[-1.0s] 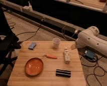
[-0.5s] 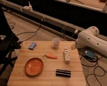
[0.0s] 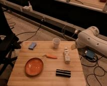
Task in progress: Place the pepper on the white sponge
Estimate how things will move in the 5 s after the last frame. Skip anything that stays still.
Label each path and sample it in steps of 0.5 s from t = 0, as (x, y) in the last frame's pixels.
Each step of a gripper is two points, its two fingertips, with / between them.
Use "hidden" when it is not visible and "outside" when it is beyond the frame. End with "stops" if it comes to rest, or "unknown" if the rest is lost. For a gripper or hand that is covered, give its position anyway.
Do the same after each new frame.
robot's right gripper: (73, 49)/(83, 46) (73, 49)/(83, 46) (73, 49)/(83, 46) (68, 47)/(78, 45) (59, 50)/(68, 47) (58, 50)/(67, 47) (56, 50)/(64, 46) (53, 53)/(60, 49) (50, 56)/(56, 52) (49, 58)/(55, 54) (52, 57)/(53, 56)

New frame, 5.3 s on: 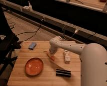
orange pepper: (50, 56) (48, 50) (46, 41) (46, 41) (40, 40) (34, 41) (33, 41) (32, 43) (32, 44) stops
robot's right gripper: (52, 56)/(52, 55) (50, 49)/(51, 49) (48, 42)/(49, 42) (48, 42)/(49, 42) (41, 41)/(42, 41) (36, 41)/(36, 41) (35, 42)/(35, 42) (35, 43)/(35, 43) (34, 46)/(34, 45) (31, 45)/(36, 44) (30, 45)/(38, 43)

